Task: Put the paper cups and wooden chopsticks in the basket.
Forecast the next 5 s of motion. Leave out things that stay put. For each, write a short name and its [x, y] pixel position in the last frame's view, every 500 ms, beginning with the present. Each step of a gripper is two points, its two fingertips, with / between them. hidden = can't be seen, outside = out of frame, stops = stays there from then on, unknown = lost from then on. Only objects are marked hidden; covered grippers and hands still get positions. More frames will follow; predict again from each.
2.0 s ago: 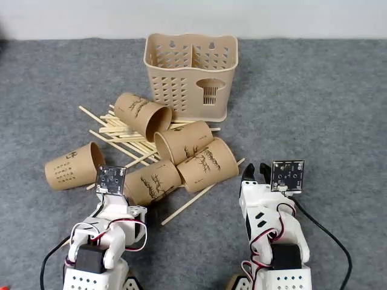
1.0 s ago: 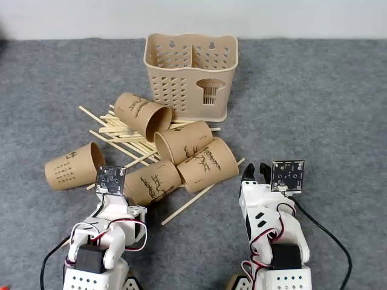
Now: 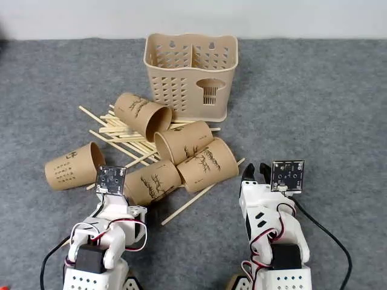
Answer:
brown paper cup: [152, 183] [152, 183] [152, 183] [152, 183] [152, 183] [150, 178] [123, 159] [137, 182] [128, 191] stops
left gripper: [109, 188]/[135, 196] [109, 188]/[135, 196] [109, 188]/[135, 196] [109, 188]/[135, 196] [109, 188]/[135, 196] [110, 181]/[139, 188] [121, 151]/[155, 155] [124, 146]/[159, 150] [123, 143]/[158, 146] [120, 129]/[156, 141] [118, 169]/[144, 191]
right gripper: [251, 164]/[262, 163] [251, 164]/[262, 163] [251, 164]/[262, 163] [251, 164]/[262, 163] [251, 164]/[262, 163] [251, 164]/[262, 163] [264, 141]/[275, 140] [268, 131]/[280, 130] [265, 141]/[276, 141] [262, 152]/[273, 152] [262, 152]/[273, 152]

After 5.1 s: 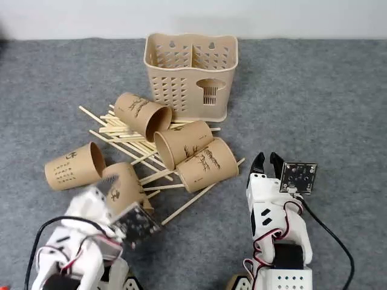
brown paper cup: [127, 193] [127, 193] [126, 192] [120, 191] [128, 196] [126, 196] [128, 195] [141, 193] [162, 190] [171, 172] [155, 121]
left gripper: [117, 176]/[141, 201] [123, 196]/[128, 225] [129, 184]/[131, 213] [115, 183]/[117, 211] [99, 185]/[104, 216] [99, 204]/[106, 228] [119, 186]/[121, 210] [134, 180]/[133, 202] [152, 177]/[149, 194] [155, 163]/[153, 175] [128, 127]/[132, 135]
right gripper: [262, 152]/[273, 152] [261, 158]/[272, 158] [261, 159]/[271, 159] stops

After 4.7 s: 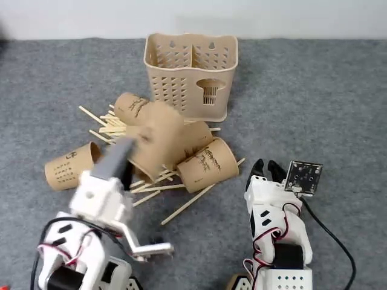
brown paper cup: [155, 141] [155, 108] [163, 87] [189, 63] [200, 44] [195, 31] [191, 17] [206, 30] [212, 44] [212, 57] [212, 63]
left gripper: [132, 138]/[134, 148] [126, 119]/[131, 126] [129, 95]/[135, 103] [170, 50]/[171, 59] [180, 35]/[184, 40] [176, 27]/[180, 30] [172, 18]/[177, 20] [187, 33]/[192, 34] [194, 45]/[199, 46] [186, 41]/[207, 35] [159, 56]/[193, 50]
right gripper: [261, 159]/[270, 161] [261, 159]/[270, 161] [261, 159]/[270, 161] [261, 159]/[270, 161] [261, 159]/[270, 161] [261, 159]/[270, 161] [261, 159]/[270, 161] [261, 159]/[270, 161] [261, 159]/[270, 161] [263, 149]/[279, 151] [267, 128]/[290, 131]

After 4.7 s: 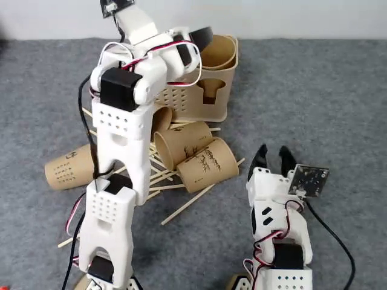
brown paper cup: [208, 165] [208, 165] [208, 165] [208, 165] [208, 165] [208, 165] [204, 165] [186, 165] [164, 165] [151, 169] [184, 165]
brown paper cup: [184, 143] [184, 143] [184, 143] [184, 143] [184, 143] [184, 143] [182, 143] [176, 137] [170, 129] [171, 135] [172, 176]
brown paper cup: [143, 116] [143, 116] [143, 116] [143, 116] [143, 116] [143, 116] [143, 116] [141, 112] [139, 108] stops
left gripper: [181, 37]/[211, 28] [144, 68]/[181, 65] [107, 98]/[150, 101] [91, 126]/[135, 126] [80, 143]/[125, 137] stops
right gripper: [264, 144]/[283, 146] [269, 117]/[294, 120] [275, 91]/[305, 95] [247, 122]/[277, 119] [225, 153]/[252, 149] [223, 159]/[250, 159] [217, 161]/[241, 162] [200, 168]/[216, 167] [180, 176]/[187, 173] [152, 184]/[159, 181] [184, 184]/[191, 181]

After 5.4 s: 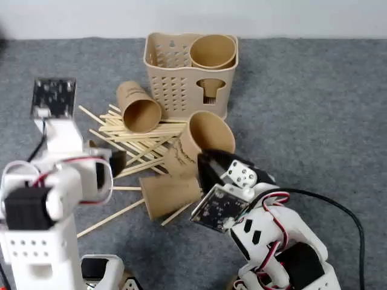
brown paper cup: [200, 145] [247, 178] [233, 187] [224, 192] [224, 192] [224, 192] [224, 192] [224, 192] [224, 192] [223, 193] [220, 198]
brown paper cup: [172, 195] [198, 249] [210, 258] [218, 263] stops
left gripper: [79, 154]/[126, 152] [82, 185]/[127, 185] [82, 185]/[127, 185] [85, 185]/[130, 186] [90, 185]/[135, 187] [90, 185]/[135, 187] [102, 185]/[143, 192] stops
right gripper: [199, 155]/[204, 150] [197, 157]/[202, 153] [213, 170]/[235, 158] [231, 176]/[267, 156] [260, 145]/[296, 126] [265, 135]/[299, 132] [233, 161]/[261, 151] [233, 169]/[258, 157] [233, 177]/[255, 163] [231, 183]/[252, 167] [226, 185]/[246, 170]

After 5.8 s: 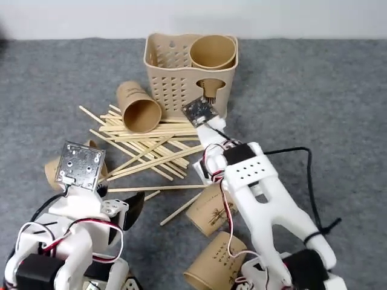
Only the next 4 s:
brown paper cup: [216, 205] [215, 204] [215, 204] [214, 203] [212, 200] [205, 204] [210, 189] [207, 163] [200, 136]
right gripper: [216, 189]/[238, 174] [218, 192]/[238, 176] [220, 194]/[239, 177] [222, 196]/[240, 179] [220, 193]/[238, 177] [211, 194]/[220, 186] [205, 183]/[212, 178] [200, 163]/[206, 158] [194, 141]/[200, 137]

